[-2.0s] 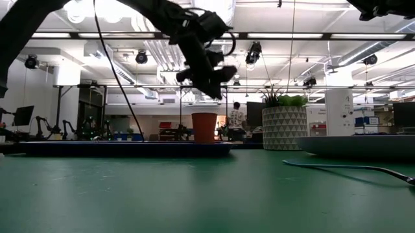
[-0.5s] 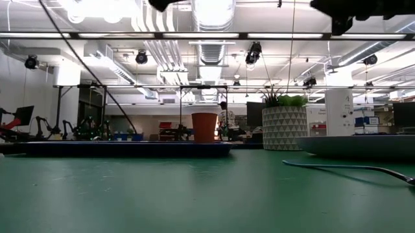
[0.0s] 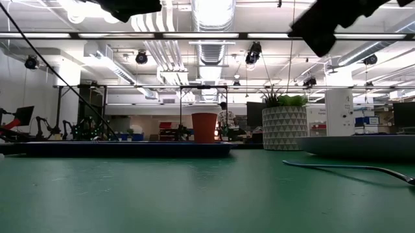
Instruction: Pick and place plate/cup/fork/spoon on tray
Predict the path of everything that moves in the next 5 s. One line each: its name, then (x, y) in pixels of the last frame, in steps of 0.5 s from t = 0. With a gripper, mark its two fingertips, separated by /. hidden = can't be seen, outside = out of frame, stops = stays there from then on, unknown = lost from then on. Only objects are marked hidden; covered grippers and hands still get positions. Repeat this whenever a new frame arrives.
grey plate: (372, 148) (372, 148) (372, 148) (372, 148) (372, 148) (372, 147) (373, 147) (361, 134) (346, 118) (313, 87) (254, 70)
robot's left gripper: (161, 8)/(159, 6) outside (150, 3)/(148, 0) (150, 4)/(148, 1) (147, 11)/(145, 9) (146, 11)/(144, 9) (146, 12)/(144, 9) (146, 11)/(144, 9) (146, 11)/(144, 9) (146, 11)/(144, 9) outside
robot's right gripper: (289, 6)/(287, 11) (353, 44)/(351, 49) (364, 91)/(364, 94) (331, 105)/(335, 111) (326, 121)/(331, 126) (331, 142)/(336, 144) (331, 142)/(333, 143) (330, 132)/(330, 132) (321, 95)/(321, 95) (298, 37)/(298, 37) (255, 26)/(255, 26)

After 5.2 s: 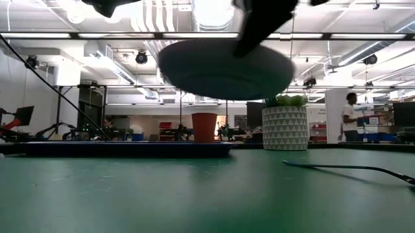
grey plate: (226, 69) (168, 89) (138, 111) (136, 122) (137, 127) (140, 131) (144, 135) stops
robot's left gripper: outside outside outside outside outside outside outside outside (141, 2)/outside (147, 31)/(148, 28) (148, 37)/(149, 34)
robot's right gripper: (227, 27)/(227, 27) (166, 41)/(166, 41) (138, 80)/(138, 80) (131, 96)/(131, 96) (132, 103)/(132, 103) (136, 106)/(136, 106) (139, 113)/(139, 112) (141, 115)/(140, 113) (161, 97)/(160, 98) (179, 81)/(178, 81) (219, 59)/(218, 60)

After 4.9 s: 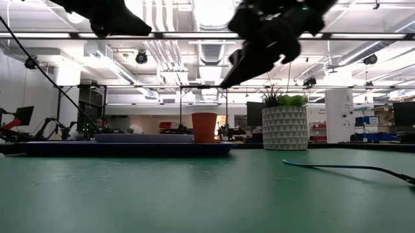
robot's left gripper: (149, 34)/(150, 32) (125, 85)/(125, 84) (98, 117)/(98, 117) (77, 134)/(77, 134) (77, 136)/(77, 136) (80, 142)/(80, 142) (76, 143)/(76, 143) (79, 144)/(79, 144) (80, 137)/(80, 137) (92, 114)/(92, 114) (128, 86)/(128, 86)
robot's right gripper: (211, 60)/(210, 61) (238, 34)/(237, 35) (244, 28)/(242, 29) (247, 32)/(245, 33) (247, 32)/(245, 33) (247, 32)/(245, 33) (247, 32)/(245, 33) (247, 32)/(245, 33) (247, 32)/(245, 33) (254, 34)/(252, 36) (278, 19)/(275, 23)

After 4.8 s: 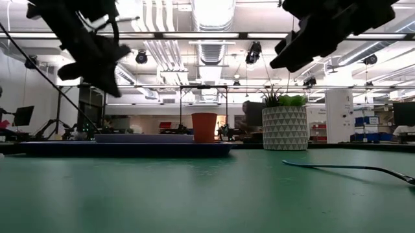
blue-handled spoon: (367, 170) (367, 170) (367, 170) (367, 170) (367, 170) (367, 170) (369, 170) (371, 170) (338, 133) (281, 72) (262, 41)
robot's left gripper: (117, 97)/(117, 97) (141, 70)/(141, 70) (143, 61)/(143, 61) (144, 59)/(144, 59) (143, 60)/(143, 60) (144, 59)/(144, 59) (144, 59)/(144, 59) (144, 59)/(144, 59) (144, 59)/(144, 59) (144, 61)/(144, 61) (160, 31)/(160, 31)
robot's right gripper: (267, 32)/(264, 35) outside outside outside outside/(409, 78) (380, 83)/(335, 79) (369, 107)/(323, 93) (364, 159)/(328, 147) (347, 166)/(345, 165) (293, 67)/(292, 67) outside

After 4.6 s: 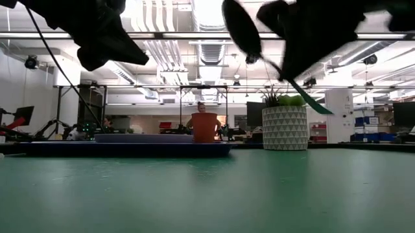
blue-handled spoon: (269, 60) (260, 36) (251, 13) (244, 3) (239, 3) (235, 7) (238, 11) (239, 10) (240, 10) (246, 17) (267, 50)
robot's left gripper: (145, 61)/(145, 61) (164, 20)/(164, 20) outside outside (224, 3)/outside (244, 22)/(252, 15) (250, 16)/(250, 16) outside (248, 6)/(249, 5) (236, 28)/(242, 18) (193, 2)/outside
robot's right gripper: (275, 47)/(275, 47) outside outside outside outside outside outside outside outside outside (248, 18)/(248, 18)

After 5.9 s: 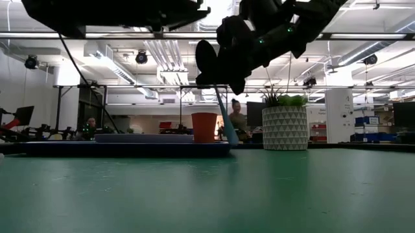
blue-handled spoon: (217, 91) (217, 91) (221, 88) (226, 83) (220, 73) (217, 62) (224, 65) (225, 74) (222, 74) (220, 72) (229, 66)
robot's left gripper: (205, 13)/(207, 9) (208, 41)/(212, 39) (213, 42)/(213, 42) (217, 40)/(217, 40) (216, 62)/(216, 62) (218, 58)/(218, 58) (218, 53)/(218, 53) (217, 60)/(217, 60) (222, 52)/(222, 52) (225, 44)/(225, 44) (229, 33)/(229, 33)
robot's right gripper: (187, 55)/(188, 55) (189, 55)/(189, 55) (188, 53)/(189, 55) (222, 27)/(220, 38) outside (272, 6)/(268, 17) (231, 31)/(232, 37) (220, 53)/(223, 56) (216, 40)/(216, 49) (222, 36)/(221, 46) (217, 37)/(216, 45)

